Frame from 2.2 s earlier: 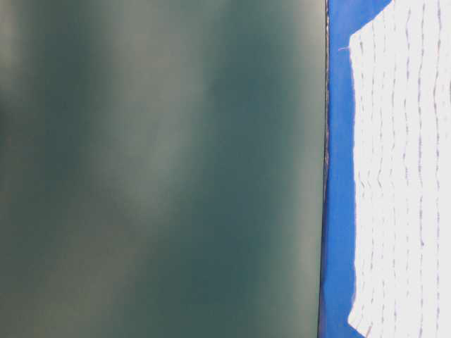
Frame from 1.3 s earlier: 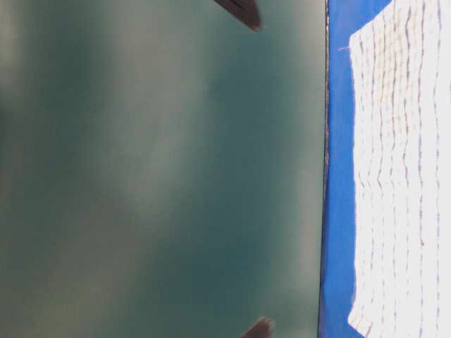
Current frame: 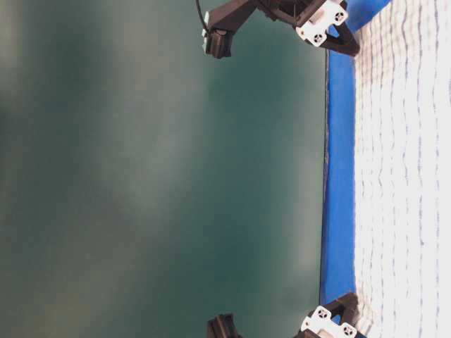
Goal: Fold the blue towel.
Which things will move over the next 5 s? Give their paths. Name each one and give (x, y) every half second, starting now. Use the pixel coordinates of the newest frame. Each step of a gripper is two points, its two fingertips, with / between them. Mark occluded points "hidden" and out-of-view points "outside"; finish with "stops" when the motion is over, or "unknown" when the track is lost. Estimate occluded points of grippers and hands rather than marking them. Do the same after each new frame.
white towel with blue stripes: (403, 173) (400, 173) (400, 170) (400, 167) (412, 167) (423, 169) (424, 169) (424, 169) (424, 169) (423, 169) (411, 169)
left gripper: (356, 297)/(352, 294) (330, 295)/(327, 292) (337, 310)/(333, 307) (345, 326)/(340, 323) (354, 334)/(349, 332) outside outside (360, 335)/(342, 333) (383, 330)/(367, 329) (410, 330)/(404, 327) (377, 327)/(372, 324)
right gripper: (358, 51)/(355, 55) (337, 54)/(334, 58) (336, 33)/(333, 37) (336, 12)/(332, 15) outside outside outside outside (381, 9)/(375, 15) (406, 14)/(401, 20) (375, 16)/(371, 21)

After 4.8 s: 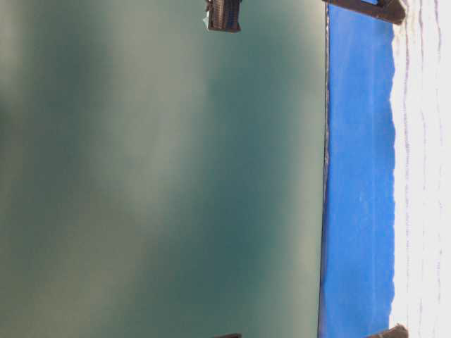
white towel with blue stripes: (422, 169) (399, 169) (357, 165) (349, 177) (350, 152) (349, 87) (349, 24) (382, 85) (399, 132) (401, 147) (402, 150)
left gripper: (405, 329)/(400, 326) (349, 326)/(344, 322) (302, 328)/(296, 324) (291, 280)/(286, 276) (301, 180)/(296, 177) (311, 89)/(305, 87) (322, 0)/(317, 0) (394, 62)/(386, 59) (427, 117)/(417, 111) (422, 144)/(409, 136) (286, 245)/(277, 236)
right gripper: (404, 17)/(400, 23) (345, 14)/(341, 19) (272, 7)/(268, 11) (247, 36)/(244, 40) (243, 70)/(240, 74) (236, 65)/(233, 69) (230, 58)/(227, 62) (263, 117)/(259, 121) (277, 157)/(274, 162) (272, 159)/(269, 163) (225, 120)/(221, 125)

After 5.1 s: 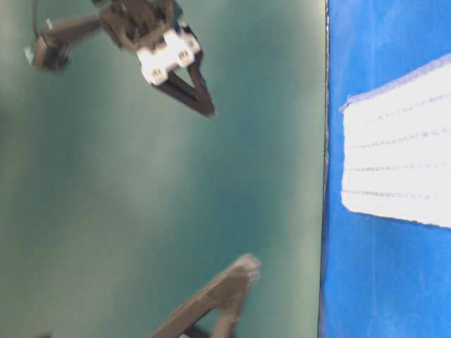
white towel with blue stripes: (402, 150) (402, 150) (402, 150) (402, 150) (402, 150) (402, 150) (402, 150) (393, 151) (391, 151) (393, 150) (412, 142)
left gripper: (256, 266)/(249, 257) (195, 306)/(188, 303) (214, 279)/(204, 276) (274, 208)/(267, 205) (329, 192)/(324, 189) (351, 189)/(347, 186) (350, 190)/(347, 187) (320, 193)/(318, 190) (316, 195)/(313, 192) (329, 202)/(326, 199) (385, 212)/(380, 207)
right gripper: (215, 112)/(211, 116) (178, 34)/(173, 37) (200, 44)/(195, 48) (257, 90)/(252, 94) (328, 110)/(324, 114) (353, 113)/(350, 117) (353, 109)/(350, 113) (325, 112)/(322, 117) (321, 110)/(317, 114) (335, 94)/(331, 99) (371, 73)/(366, 78)

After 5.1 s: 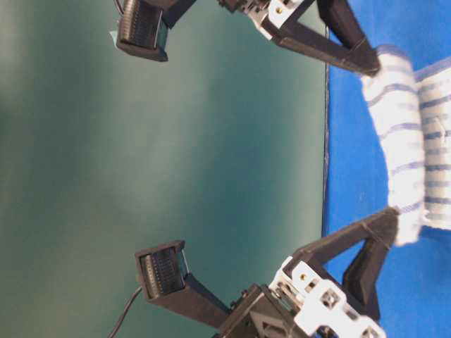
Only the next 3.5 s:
white towel with blue stripes: (416, 141) (426, 141) stops
left gripper: (397, 213)/(392, 208) (432, 219)/(422, 213) (447, 225)/(425, 217) outside outside outside outside outside
right gripper: (378, 69)/(373, 75) (425, 49)/(419, 56) (448, 46)/(442, 54) outside outside outside outside outside

